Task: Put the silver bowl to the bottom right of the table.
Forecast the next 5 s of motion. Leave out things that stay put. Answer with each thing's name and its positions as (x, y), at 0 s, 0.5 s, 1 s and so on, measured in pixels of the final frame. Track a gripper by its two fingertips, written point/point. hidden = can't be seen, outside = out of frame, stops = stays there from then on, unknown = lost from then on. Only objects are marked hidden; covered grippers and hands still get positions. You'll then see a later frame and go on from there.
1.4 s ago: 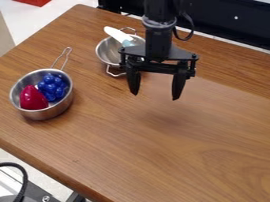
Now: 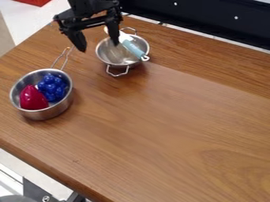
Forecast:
silver two-handled bowl: (122, 52) (122, 52) (122, 52) (122, 52) (122, 52) (129, 56) (132, 62) (142, 72) (163, 93) (186, 116) (199, 131)
white toy knife with blue handle: (127, 43) (127, 43) (127, 43) (127, 43) (127, 43) (134, 48) (138, 54) (149, 65) (171, 85) (194, 106) (209, 120)
black robot gripper: (84, 52)/(116, 46) (87, 57)/(116, 45) (92, 66)/(119, 52) (91, 72)/(117, 59) (102, 73)/(117, 63) (106, 72)/(114, 67) (109, 75)/(116, 72) (117, 85)/(124, 81) (134, 104)/(142, 101) (154, 126)/(162, 124) (162, 140)/(174, 136)

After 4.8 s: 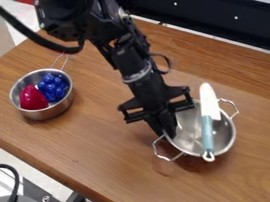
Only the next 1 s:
black robot gripper: (165, 140)/(173, 137) (157, 139)/(176, 135) (149, 139)/(179, 133)

